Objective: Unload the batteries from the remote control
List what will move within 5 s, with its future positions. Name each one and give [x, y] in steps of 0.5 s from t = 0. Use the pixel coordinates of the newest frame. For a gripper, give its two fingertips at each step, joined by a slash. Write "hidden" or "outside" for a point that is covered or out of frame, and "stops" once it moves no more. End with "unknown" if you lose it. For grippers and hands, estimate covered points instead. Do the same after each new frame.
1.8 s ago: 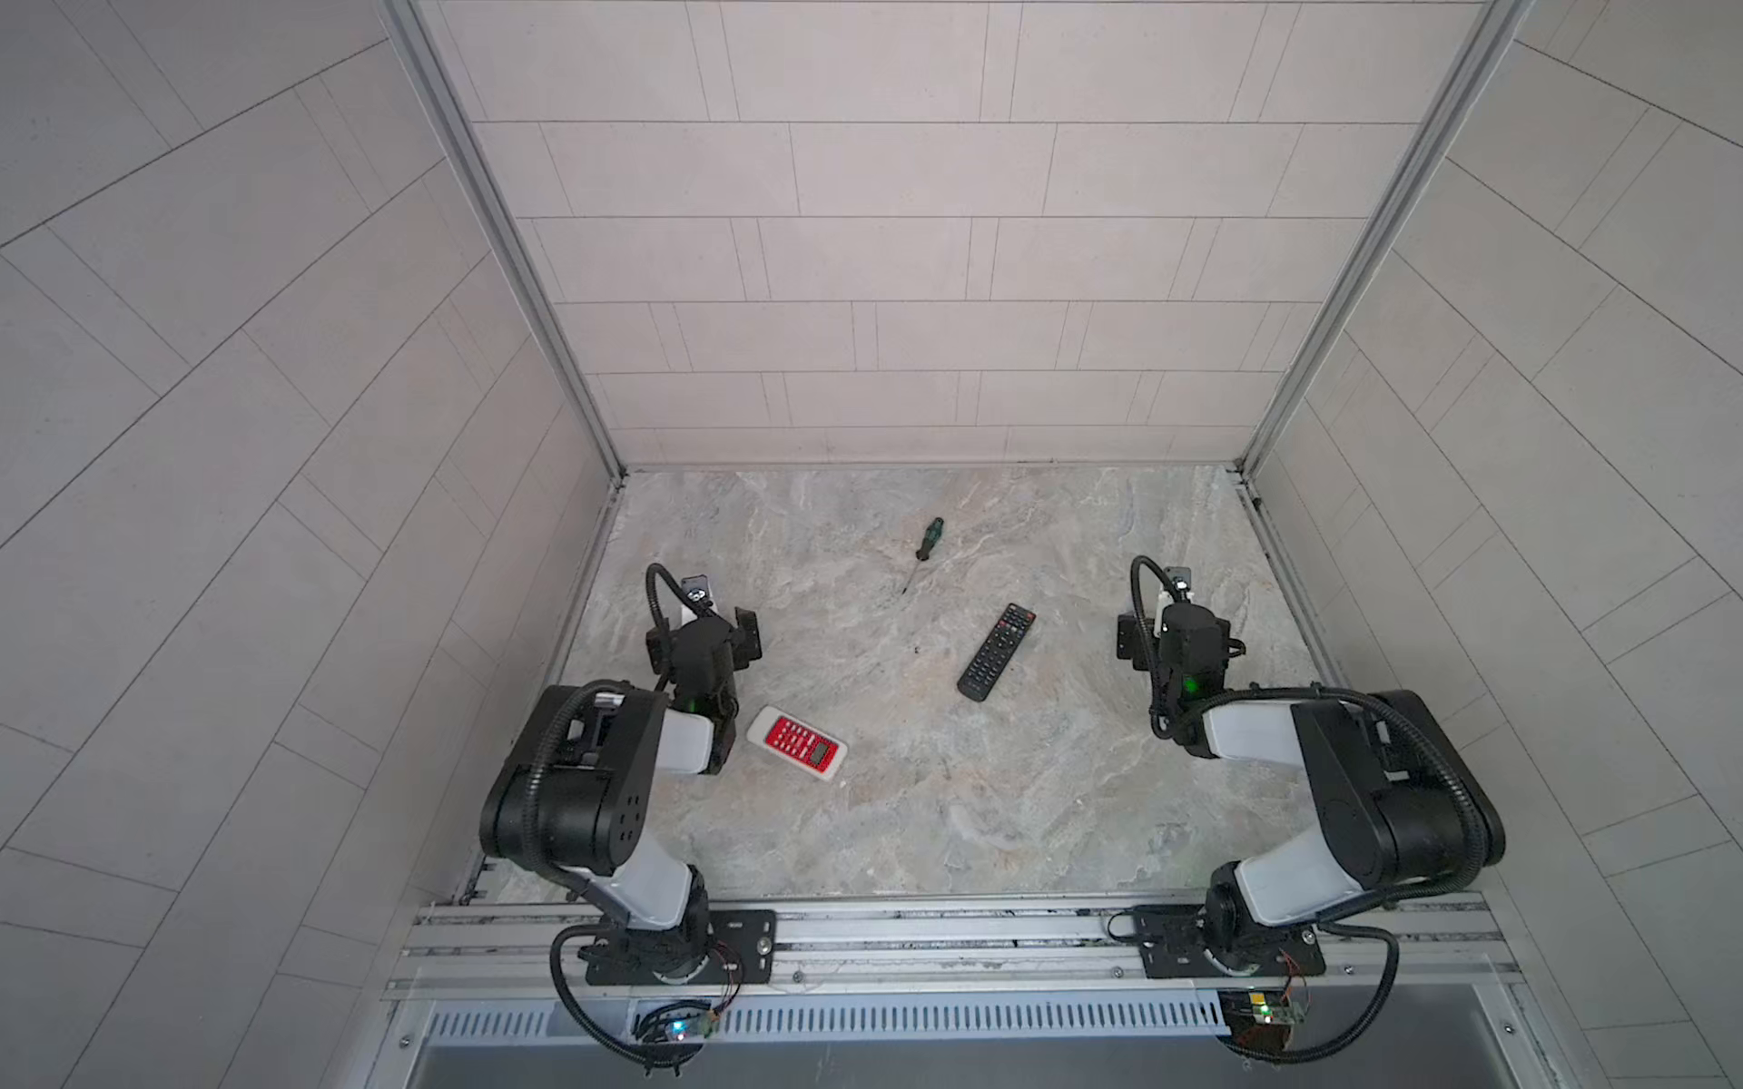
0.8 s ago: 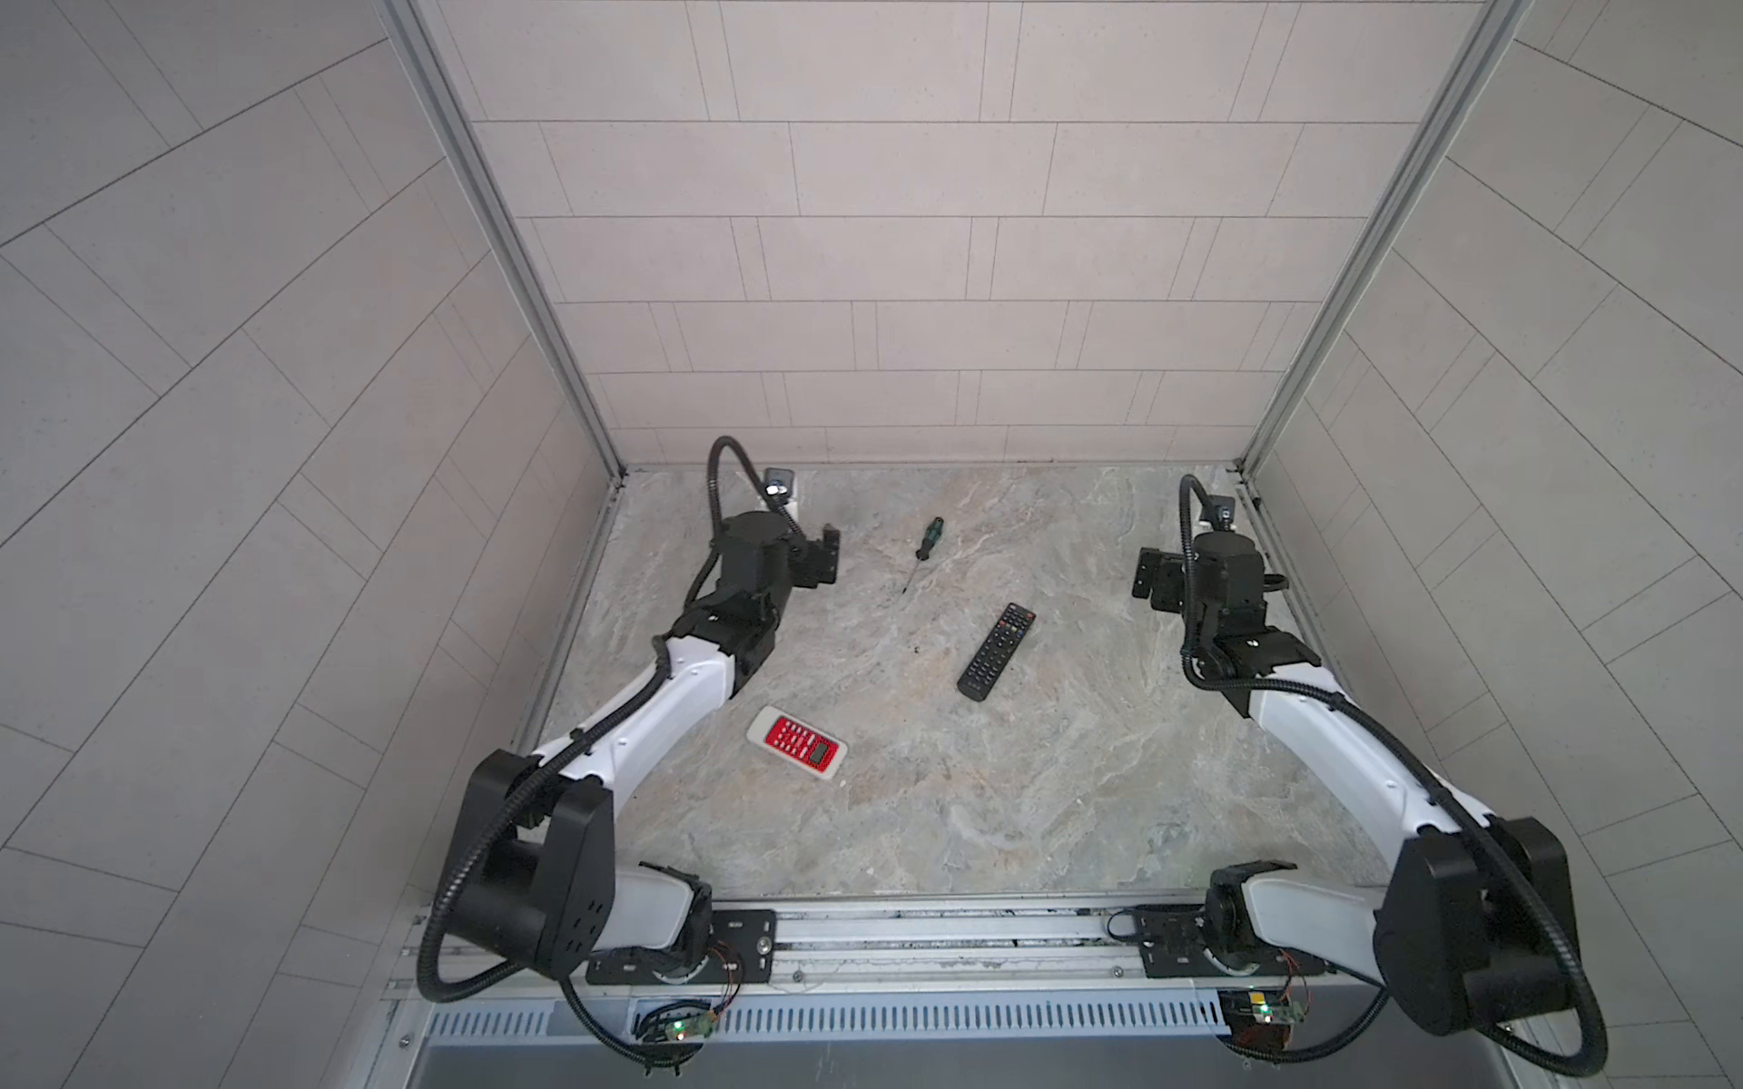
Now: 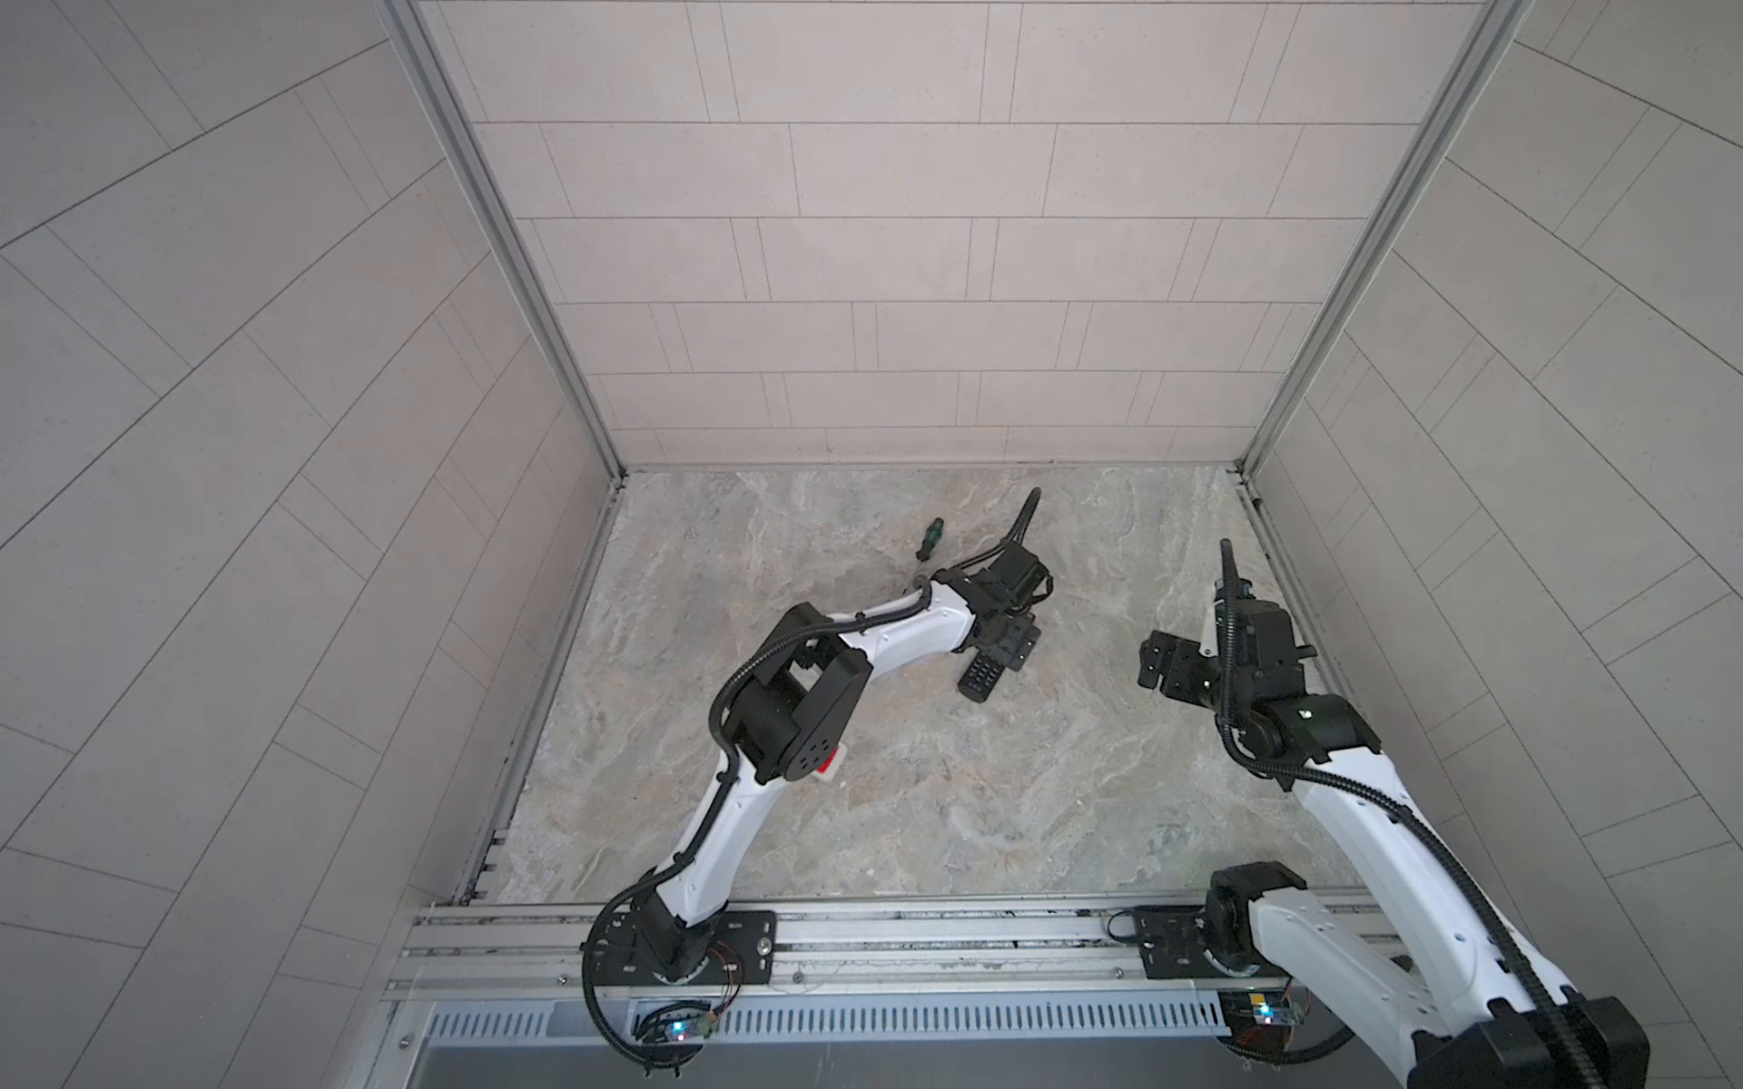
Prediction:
black remote control: [997, 651] [997, 651] [997, 651] [998, 637] [1000, 615] [1002, 594] [1005, 596] [1003, 590] [996, 577] [963, 572] [943, 575]
left gripper: [983, 643]/[1024, 662] [983, 643]/[1027, 664] [981, 641]/[1017, 655] [983, 625]/[1015, 636] [987, 601]/[1018, 610] [991, 577]/[1021, 585] [994, 577]/[1021, 585] [992, 571]/[1021, 579] [983, 556]/[1015, 562] [930, 527]/[954, 525] [910, 542]/[927, 533]
right gripper: [1141, 681]/[1152, 637] [1128, 683]/[1136, 643] [1087, 695]/[1079, 656] [1065, 693]/[1048, 655] [1055, 681]/[1035, 643] [1046, 670]/[1021, 632] [1019, 658]/[1017, 620] [989, 647]/[996, 614] [988, 641]/[993, 608] [986, 635]/[996, 614] [972, 627]/[986, 611]

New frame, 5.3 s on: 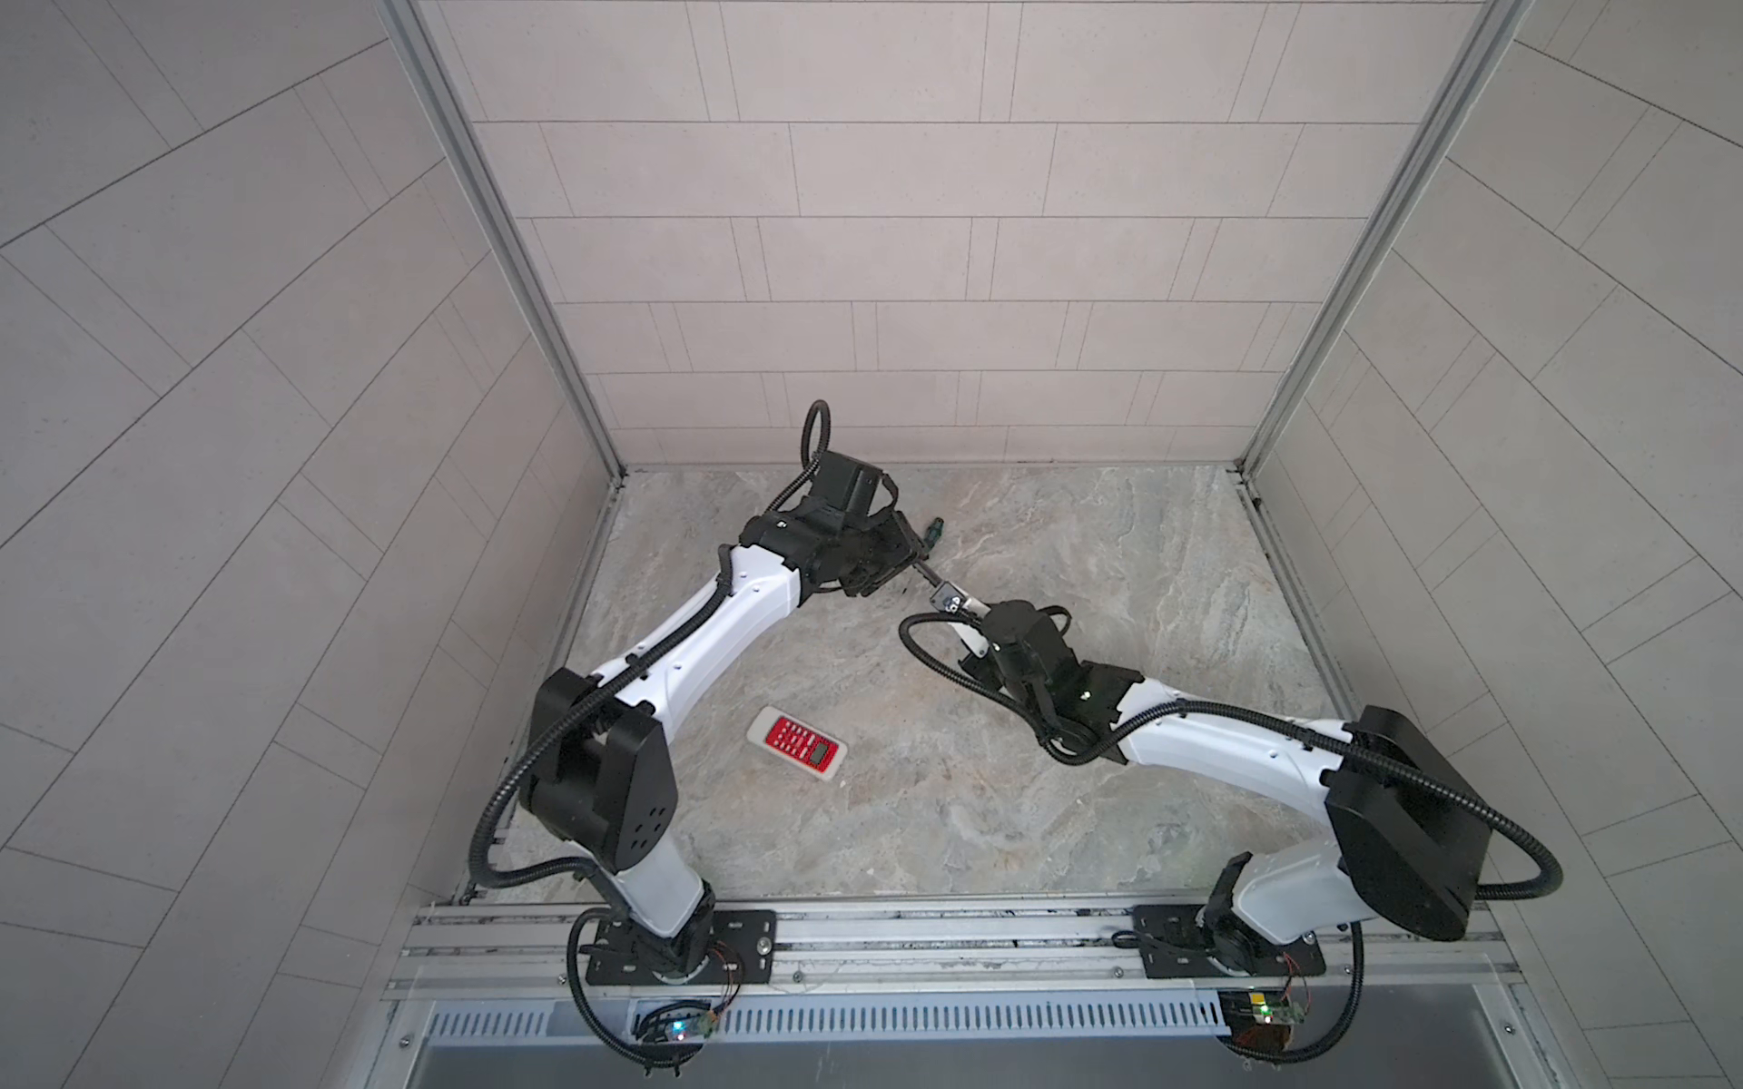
black remote control: [934, 577] [933, 583] [932, 589] [933, 604] [935, 626] [936, 645] [928, 640] stops
left gripper: [904, 558]/[918, 544] [901, 566]/[914, 551] [897, 574]/[911, 558] [897, 593]/[911, 575] [900, 620]/[913, 600] [902, 642]/[915, 620] stops
right gripper: [961, 621]/[978, 607] [958, 638]/[986, 597] [955, 655]/[994, 587] [958, 665]/[992, 597] [966, 670]/[984, 620] [970, 673]/[976, 638] [956, 660]/[964, 625] [956, 648]/[961, 621] stops

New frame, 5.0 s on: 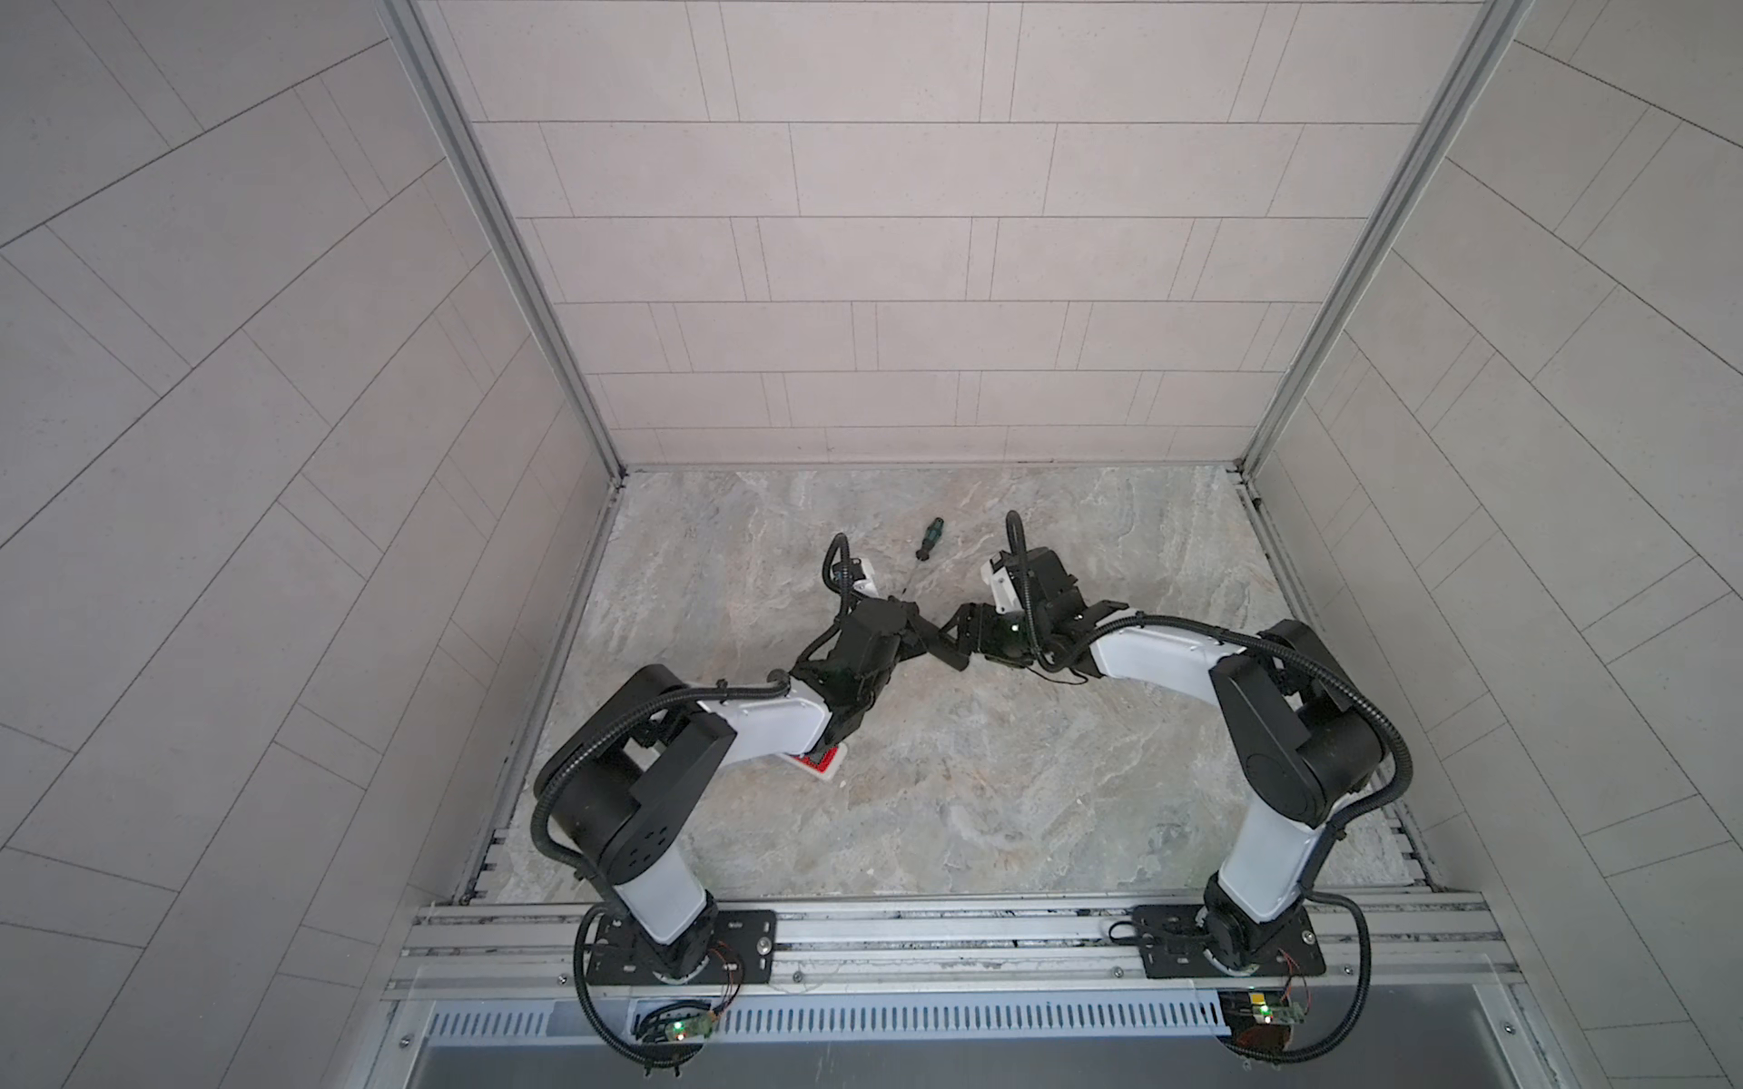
black battery cover: [950, 653] [952, 655] [953, 656] [953, 656] [953, 656] [948, 651] [949, 654] [960, 659] [992, 657] stops
right gripper: [950, 645]/[950, 623] [954, 645]/[954, 623] [958, 645]/[958, 623] [959, 648]/[956, 626] [956, 648]/[953, 626] [947, 652]/[947, 622] [947, 657]/[945, 627] [962, 662]/[962, 633] [991, 666]/[991, 642] [1010, 670]/[1011, 641] [1029, 670]/[1029, 632]

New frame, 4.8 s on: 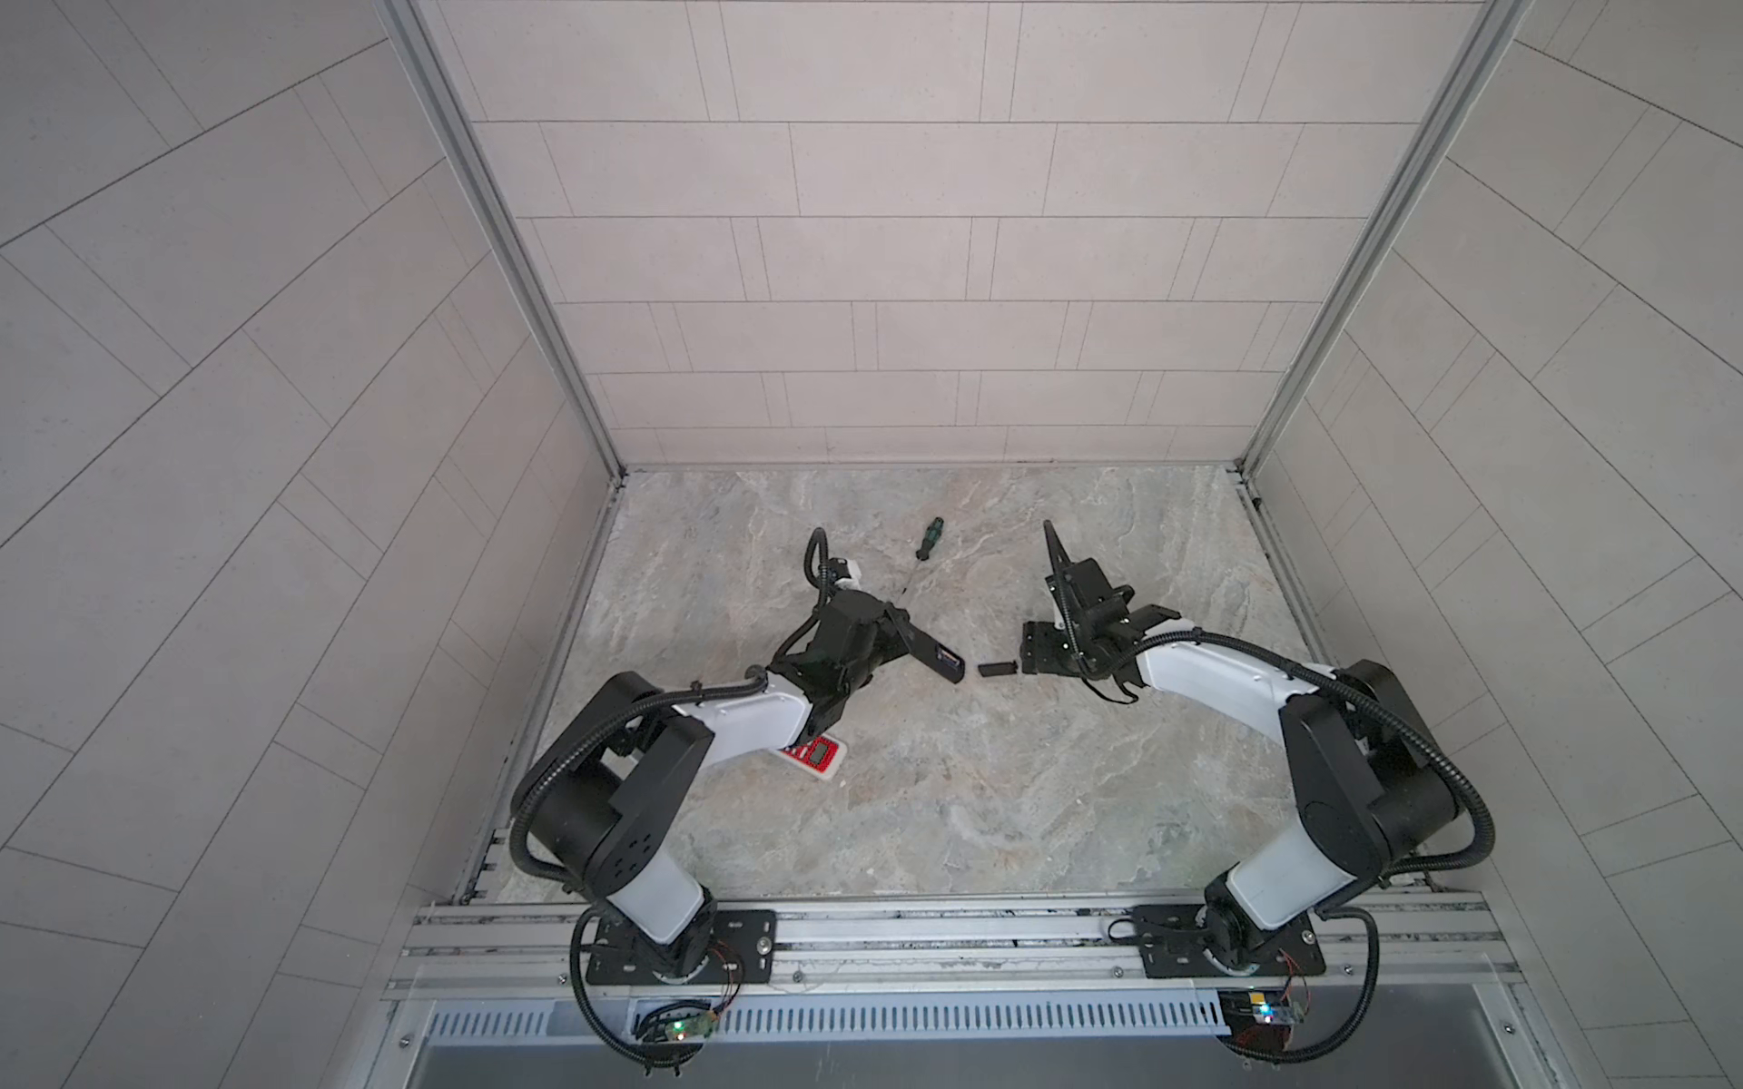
black remote control: [920, 643] [920, 645] [915, 645] [900, 669] [886, 693] stops
green-handled screwdriver: [923, 553] [923, 553] [923, 553] [923, 553] [923, 553] [923, 553] [926, 554] [938, 565] [944, 602] [947, 623] [945, 622]
left gripper: [893, 640]/[910, 618] [890, 640]/[907, 618] [880, 634]/[899, 613] [866, 646]/[890, 627] [852, 657]/[881, 642] [840, 664]/[862, 635] [844, 643]/[855, 604] stops
right gripper: [1021, 670]/[1024, 634] [1040, 670]/[1038, 629] [972, 621]/[970, 583] [950, 598]/[953, 561] [927, 575]/[936, 540] [915, 547]/[939, 546] [914, 545]/[939, 550] [924, 554]/[949, 557] [930, 591]/[955, 592] [933, 611]/[958, 611] [931, 608]/[955, 608]

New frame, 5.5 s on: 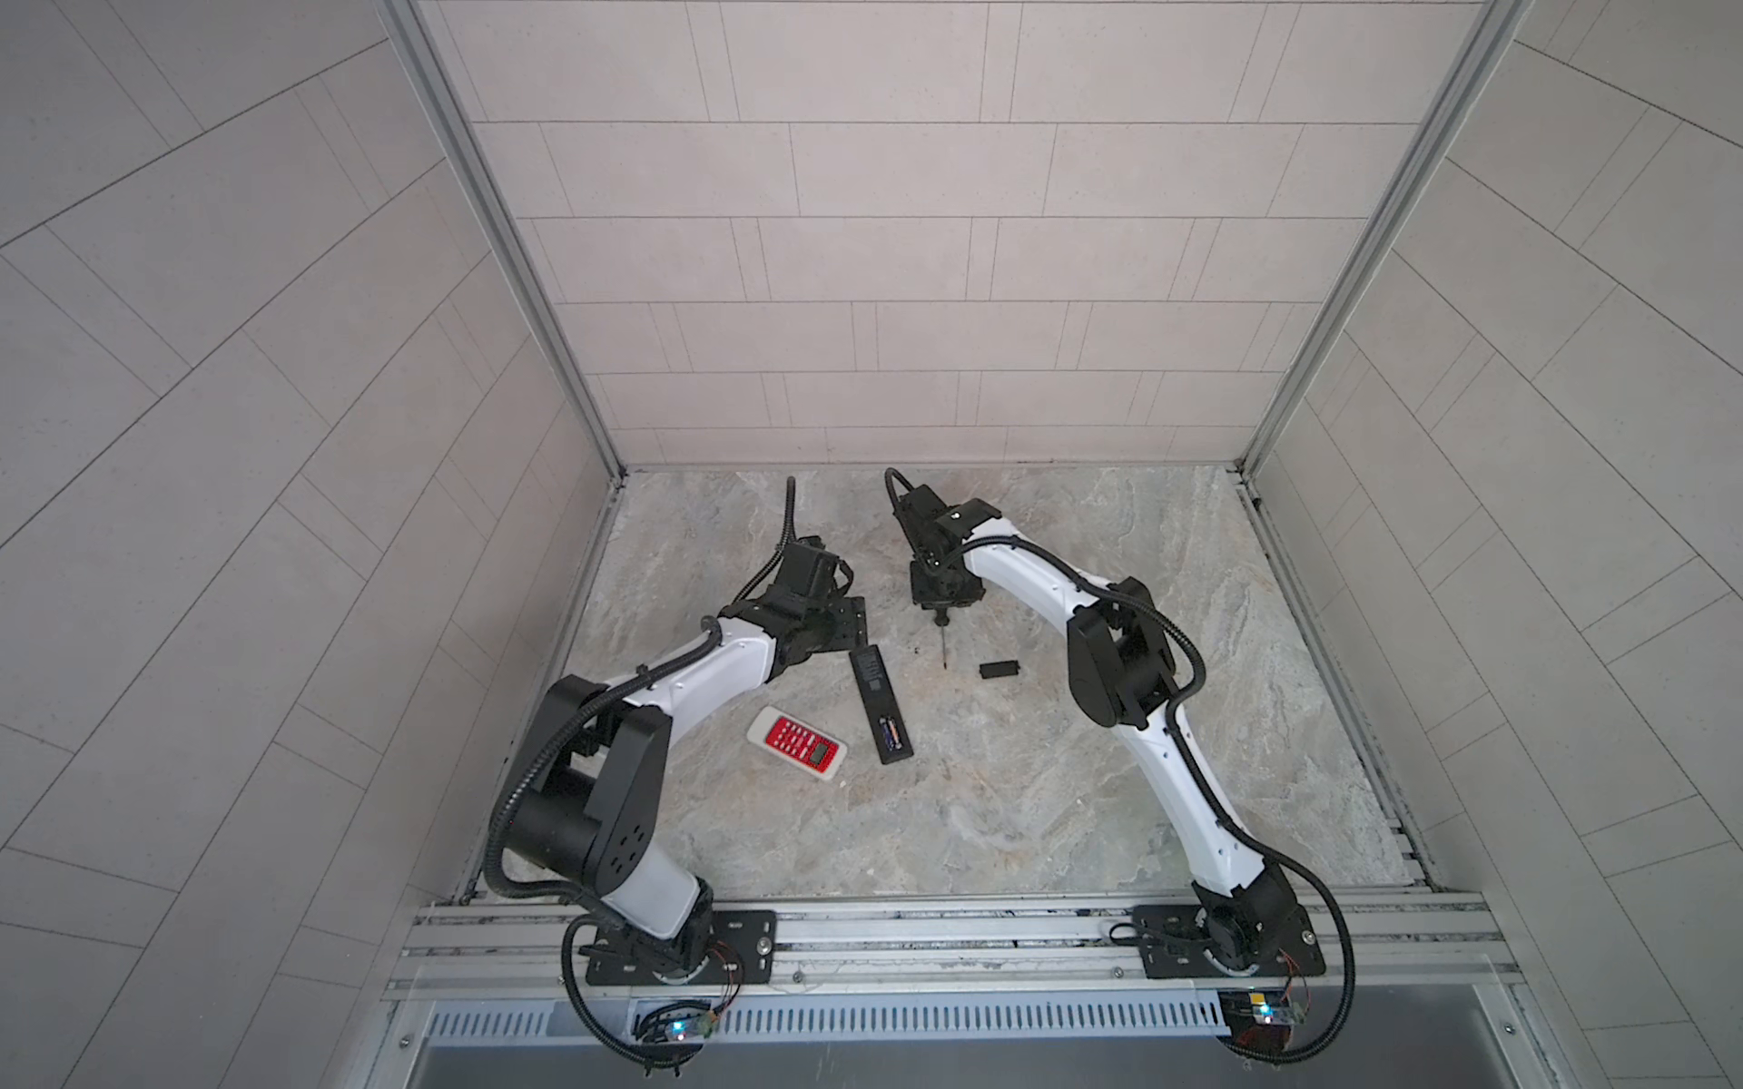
green-handled screwdriver: [942, 621] [945, 623] [947, 576] [952, 566] [951, 566] [950, 563] [950, 558] [959, 565] stops
left gripper: [855, 645]/[863, 610] [874, 645]/[882, 607] [926, 620]/[935, 582] [948, 624]/[958, 586] [948, 617]/[959, 582] [945, 609]/[957, 580] [942, 602]/[956, 580] stops
right gripper: [929, 604]/[953, 604] [931, 604]/[956, 602] [940, 566]/[949, 549] [947, 560]/[952, 541] [946, 561]/[951, 542] [945, 560]/[950, 542] [945, 558]/[950, 542] [957, 568]/[961, 550] stops

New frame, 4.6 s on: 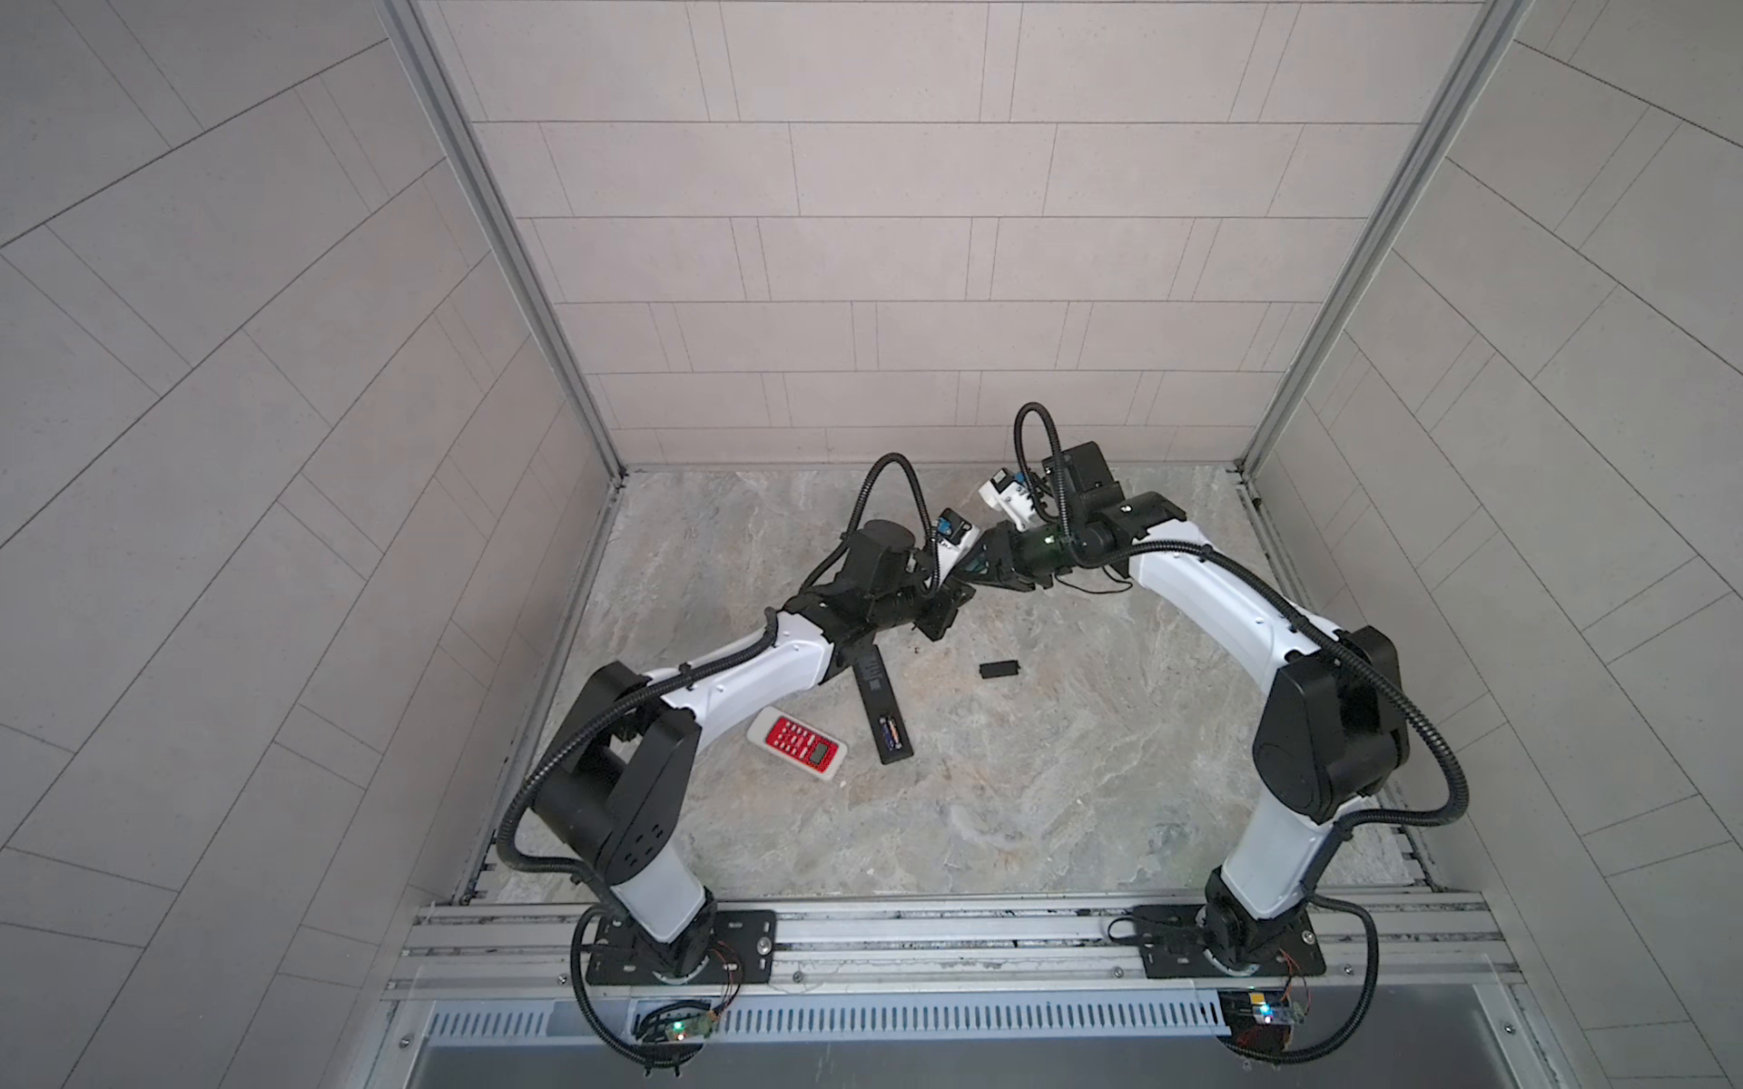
black remote control: [880, 702] [880, 702] [880, 702] [880, 702] [880, 702] [882, 700] [891, 693] [901, 686] [912, 672] stops
green-handled screwdriver: [967, 569] [967, 569] [975, 572] [988, 584] [1007, 622] [1029, 635] [1036, 640] [1043, 644] [1049, 639] [1056, 626] [1040, 626]
left gripper: [956, 599]/[967, 583] [956, 599]/[967, 583] [935, 620]/[951, 589] [884, 635]/[906, 610] [854, 660]/[903, 667] [848, 702]/[922, 703] [874, 710]/[928, 696] [899, 718]/[934, 689] [917, 706]/[942, 668] [903, 682]/[931, 647] [888, 621]/[931, 632]
right gripper: [967, 574]/[970, 555] [967, 574]/[970, 555] [976, 577]/[975, 559] [990, 590]/[984, 573] [1009, 629]/[1001, 612] [1029, 644]/[1021, 627] [1036, 648]/[1028, 631] [1043, 652]/[1035, 635] [1049, 647]/[1041, 631] [1055, 635]/[1047, 621] [1038, 637]/[1029, 621]

